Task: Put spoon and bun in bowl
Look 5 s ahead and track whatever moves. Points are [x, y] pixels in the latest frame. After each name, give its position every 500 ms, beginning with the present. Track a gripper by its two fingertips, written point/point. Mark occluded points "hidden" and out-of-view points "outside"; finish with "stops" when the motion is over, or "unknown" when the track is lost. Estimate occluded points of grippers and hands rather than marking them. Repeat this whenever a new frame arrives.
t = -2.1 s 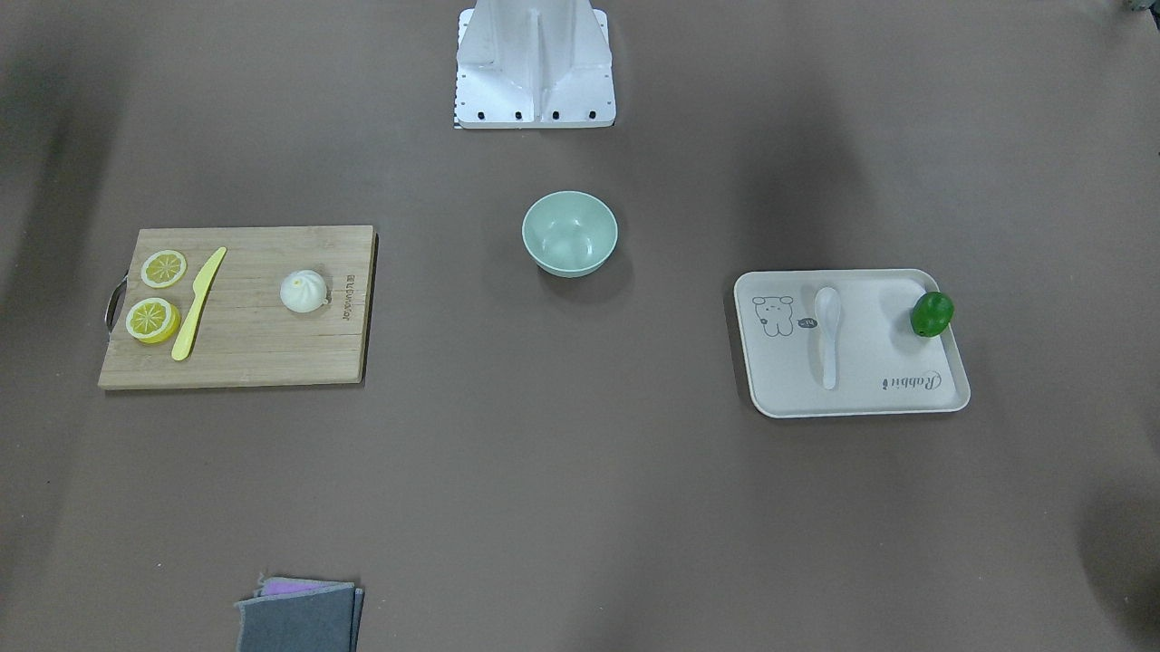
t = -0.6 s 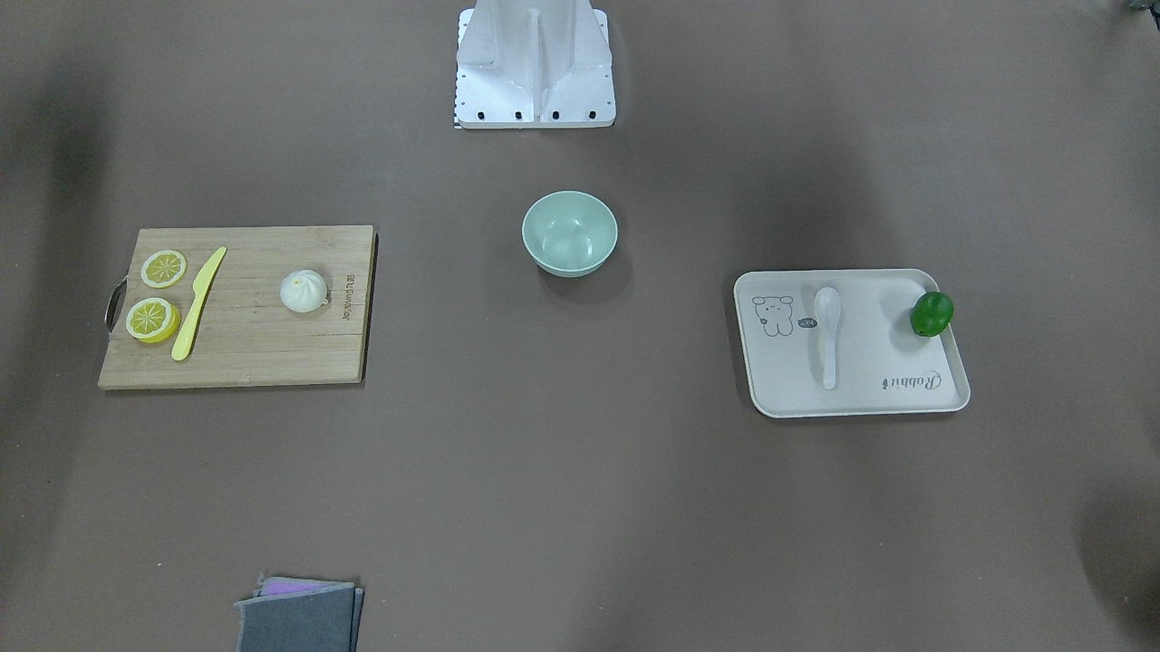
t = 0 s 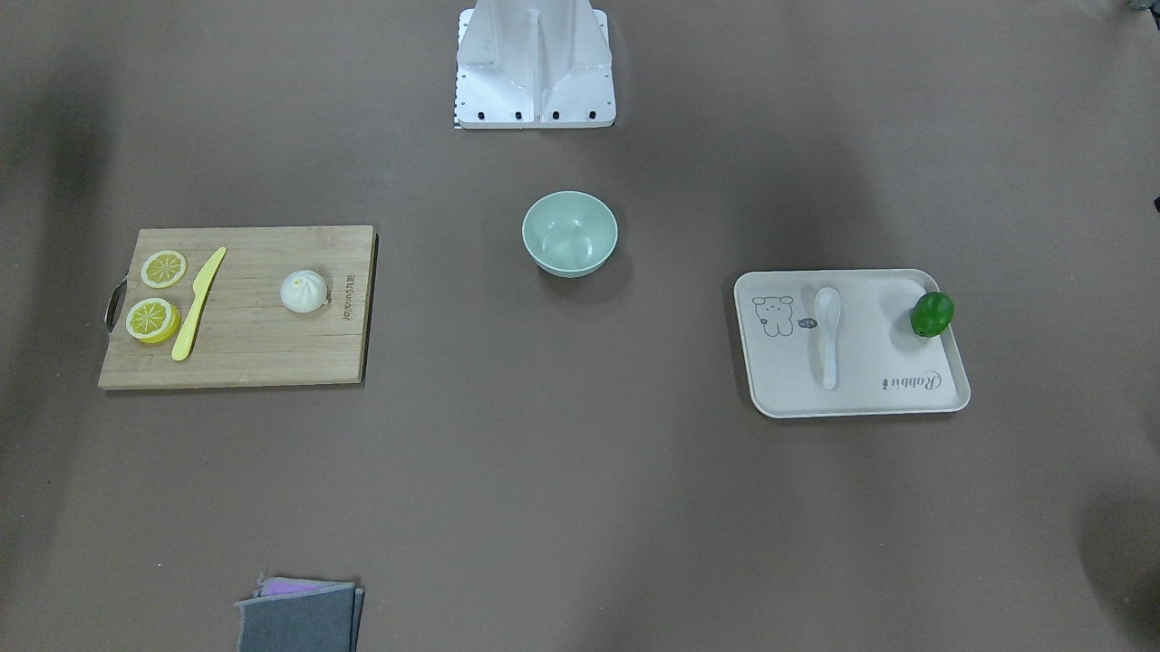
white spoon: [828, 335] [828, 335] [828, 335] [828, 335] [828, 335] [828, 335] [828, 335] [827, 335] [825, 335] [780, 314] [730, 291]
robot's left gripper: outside/[1158, 213] [1089, 271]/[1019, 244] [957, 306]/[890, 289] [896, 337]/[832, 325] [862, 349]/[809, 338] [841, 349]/[818, 344] [840, 350]/[818, 345] [837, 354]/[813, 349] [831, 354]/[810, 349] [817, 348]/[812, 347] [769, 320]/[765, 319]
robot's right gripper: outside outside [30, 267]/outside [124, 285]/[48, 279] [152, 286]/[77, 279] stops

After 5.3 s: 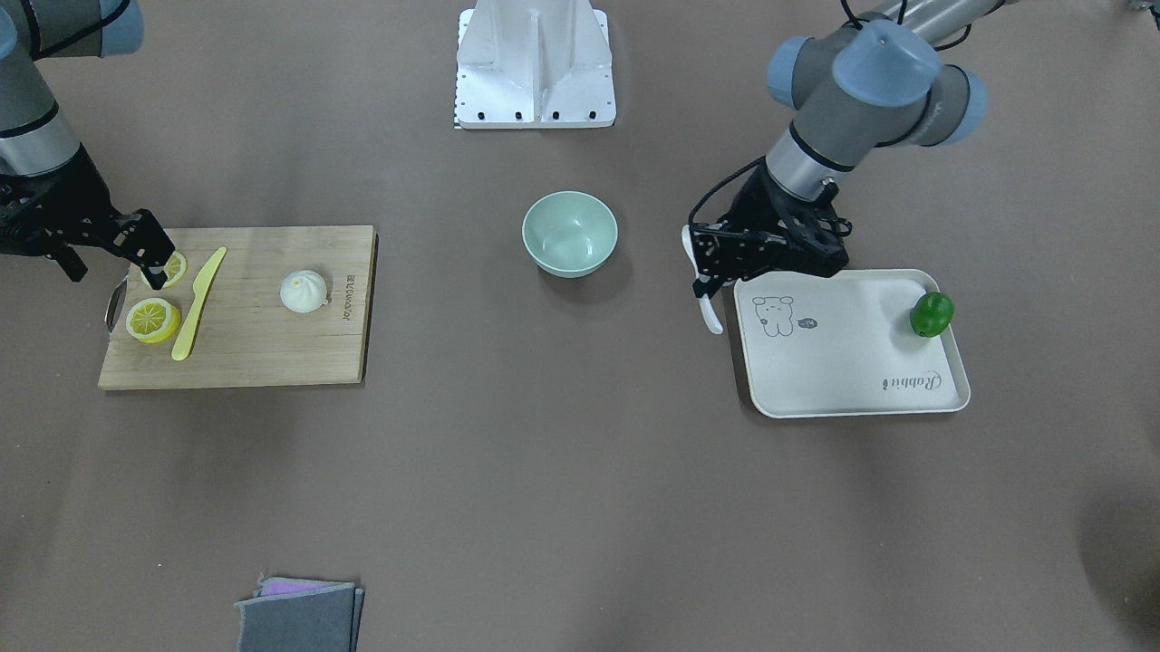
white spoon: [700, 277] [633, 250] [586, 235] [581, 244] [577, 254] stops
white bun: [303, 290] [303, 290] [303, 290] [303, 290] [303, 290] [303, 290] [303, 290] [302, 290] [301, 290] [316, 291] [350, 283]
robot's left gripper: [702, 295]/[697, 294] [614, 256]/[609, 255] [583, 235]/[578, 234] [581, 235]/[572, 233] [604, 243]/[563, 233] [680, 262]/[617, 251] [840, 301]/[772, 285] [895, 308]/[824, 291] stops
robot's right gripper: [159, 284]/[85, 277] [170, 284]/[96, 277] [174, 283]/[100, 276] [175, 282]/[102, 275] [189, 280]/[116, 273] [233, 277]/[164, 269] [310, 268]/[245, 259] [325, 274]/[270, 267] [319, 282]/[281, 276] [313, 282]/[307, 281] [351, 277]/[345, 276]

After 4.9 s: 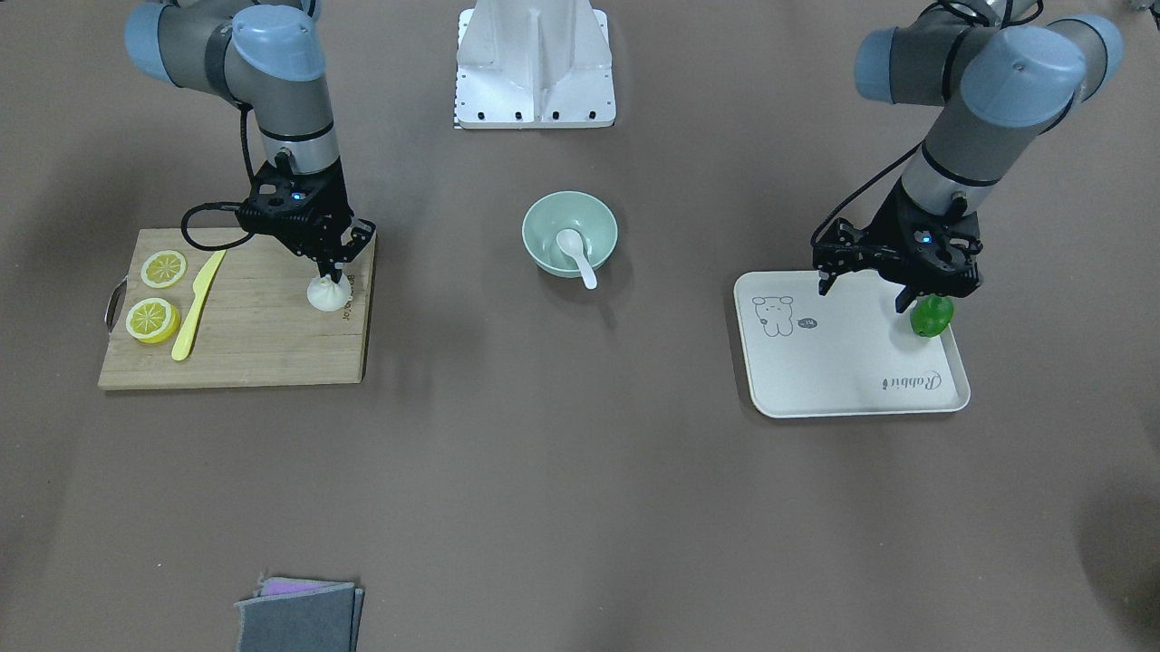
white bun: [328, 292] [423, 255] [499, 230] [536, 231] [558, 232] stops
robot's left gripper: [894, 308]/[824, 292] [892, 308]/[822, 291] [891, 308]/[821, 291] [890, 311]/[820, 294] [894, 313]/[824, 297] [940, 316]/[870, 307] [1048, 304]/[973, 292] outside/[1134, 258] outside outside outside
robot's right gripper: [336, 279]/[330, 278] [420, 253]/[415, 252] [527, 209]/[522, 208] [578, 205]/[571, 203] [597, 221]/[541, 212] [505, 293]/[432, 282] [272, 353]/[186, 353] [5, 298]/outside outside outside outside

